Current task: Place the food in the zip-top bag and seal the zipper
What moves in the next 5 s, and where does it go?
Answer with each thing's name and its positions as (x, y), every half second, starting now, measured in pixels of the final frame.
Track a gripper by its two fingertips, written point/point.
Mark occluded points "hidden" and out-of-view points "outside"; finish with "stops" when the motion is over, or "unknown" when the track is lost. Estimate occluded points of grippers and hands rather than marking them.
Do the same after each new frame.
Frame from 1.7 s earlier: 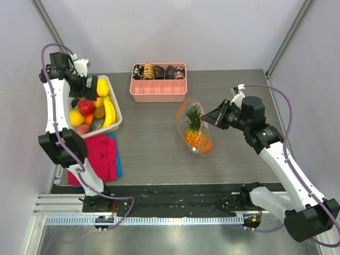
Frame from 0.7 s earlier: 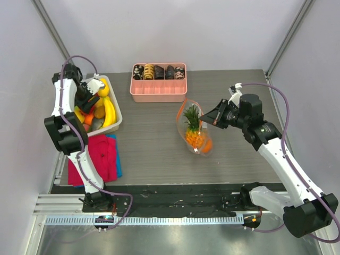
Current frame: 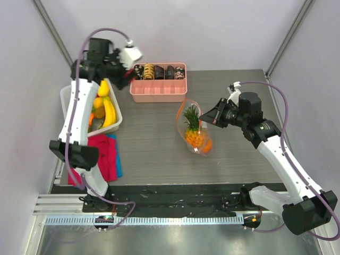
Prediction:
clear zip-top bag with orange zipper: (194, 127) (196, 131) (198, 136) (198, 141) (187, 131) (190, 132) (188, 131) (189, 132) (189, 134) (190, 136) (190, 138)
red apple: (127, 76) (169, 103) (194, 119) (192, 119) (177, 127) (179, 129) (177, 128) (177, 129) (178, 130) (178, 132) (177, 133)
brown kiwi: (100, 112) (100, 112) (100, 112) (100, 112) (100, 112) (100, 112) (99, 112) (97, 111) (120, 107) (177, 105) (191, 121)
toy pineapple: (194, 130) (196, 132) (197, 137) (197, 143) (191, 136) (195, 135) (193, 134) (193, 135) (194, 137) (194, 139) (194, 140)
orange: (205, 146) (206, 147) (206, 154) (202, 164) (198, 155) (206, 152) (202, 152) (203, 154) (204, 155) (206, 157) (204, 158)
white radish with green leaves: hidden hidden hidden (211, 147) (202, 138) (206, 137) (204, 136) (204, 138) (205, 139) (206, 140) (205, 141)
robot's left gripper: (119, 71)/(128, 83) (188, 109)/(194, 123) (187, 112)/(195, 124) (185, 118)/(197, 128) (141, 95)/(154, 101) (94, 107)/(107, 108) (93, 114)/(105, 116) (93, 113)/(101, 113) (96, 95)/(106, 97) (172, 108)/(178, 114) (184, 122)/(189, 128)

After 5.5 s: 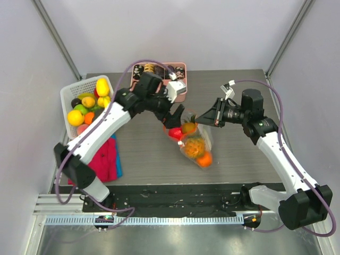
clear zip-top bag with orange zipper: (191, 138) (187, 137) (189, 138) (184, 140) (177, 143) (180, 144) stops
red apple: (177, 132) (175, 139) (177, 139) (174, 139) (172, 139) (175, 140) (174, 141) (174, 142) stops
brown kiwi: (189, 128) (191, 144) (192, 145) (190, 148) (188, 152) (193, 146) (194, 146) (194, 148) stops
toy pineapple: (194, 141) (189, 137) (191, 139) (184, 142) (175, 147) (179, 147) stops
orange: (204, 159) (203, 153) (205, 155) (197, 157) (187, 160) (195, 157) stops
white radish with green leaves: (206, 142) hidden hidden hidden hidden (168, 150) stops
robot's left gripper: (170, 111)/(181, 125) (160, 132)/(158, 148) (165, 137)/(162, 146) (170, 147)/(170, 147) (175, 140)/(175, 140) (176, 141)/(176, 141) (176, 143)/(176, 143) (175, 145)/(175, 145) stops
robot's right gripper: (196, 120)/(196, 120) (195, 122)/(195, 122) (195, 123)/(195, 123) (189, 126)/(189, 126) (174, 125)/(174, 125) (171, 127)/(172, 126) (175, 127)/(179, 121) (201, 132)/(208, 120) (201, 147)/(206, 136) (199, 144)/(201, 138) (199, 143)/(199, 143)

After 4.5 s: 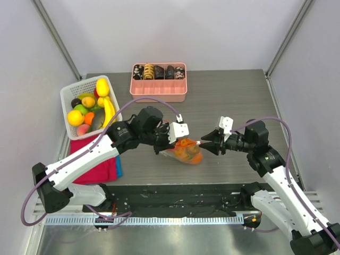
clear zip-top bag with orange zipper: (181, 146) (180, 146) (179, 147) (179, 147) (179, 148) (178, 147) (176, 147) (163, 139) (163, 139) (170, 142) (175, 145)
red apple: (172, 142) (171, 143) (170, 144) (169, 144) (169, 145) (169, 143) (167, 139) (153, 133) (155, 134) (164, 137) (171, 139)
brown kiwi: (193, 149) (193, 149) (193, 149) (193, 150) (193, 150) (193, 147) (191, 146) (177, 134) (181, 134) (190, 140) (196, 144)
toy pineapple: (179, 148) (179, 149) (179, 149) (179, 150) (179, 150) (178, 149) (175, 148) (162, 142) (164, 143) (171, 146) (176, 148)
orange: (195, 157) (195, 157) (195, 157) (195, 157) (195, 157) (195, 156) (191, 156) (179, 147) (177, 147) (181, 150) (188, 155)
white radish with green leaves: (170, 152) (170, 152) (169, 152) (169, 152) (169, 152) (168, 151) (163, 150) (154, 148) (152, 148) (157, 149) (163, 152)
robot's left gripper: (175, 147)/(175, 147) (176, 147)/(176, 147) (181, 133)/(183, 144) (199, 134)/(199, 147) (200, 143)/(200, 144) (192, 139)/(191, 140) (172, 132)/(171, 133) (148, 126)/(148, 126) (155, 128)/(155, 128) (169, 132)/(169, 133) (169, 133)/(169, 133)
robot's right gripper: (199, 144)/(201, 138) (199, 143)/(199, 143) (199, 143)/(199, 143) (199, 143)/(199, 143) (200, 144)/(200, 143) (201, 143)/(201, 143) (202, 142)/(202, 142) (204, 143)/(204, 143) (195, 142)/(199, 122) (177, 142)/(179, 127) (181, 134)/(181, 134)

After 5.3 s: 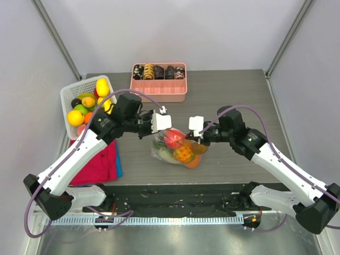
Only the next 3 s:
clear zip-top bag with orange zipper: (178, 148) (183, 146) (183, 119) (180, 146) (182, 147) stops
red apple: (174, 139) (181, 138) (180, 115) (176, 157) (177, 160) stops
brown kiwi: (199, 148) (206, 147) (201, 117) (198, 152) (199, 154) stops
toy pineapple: (178, 151) (185, 150) (188, 121) (183, 140) stops
orange: (192, 160) (198, 161) (203, 124) (196, 130) stops
white radish with green leaves: (167, 155) (174, 155) (177, 127) (176, 133) stops
robot's left gripper: (159, 129)/(159, 129) (149, 124)/(151, 133) (134, 109)/(146, 121) (128, 115)/(143, 128) (121, 127)/(137, 136) (113, 118)/(130, 119) unknown
robot's right gripper: (186, 136)/(186, 136) (192, 136)/(192, 136) (190, 111)/(190, 111) (185, 158)/(185, 158) (187, 166)/(187, 149) (205, 129)/(221, 119) unknown

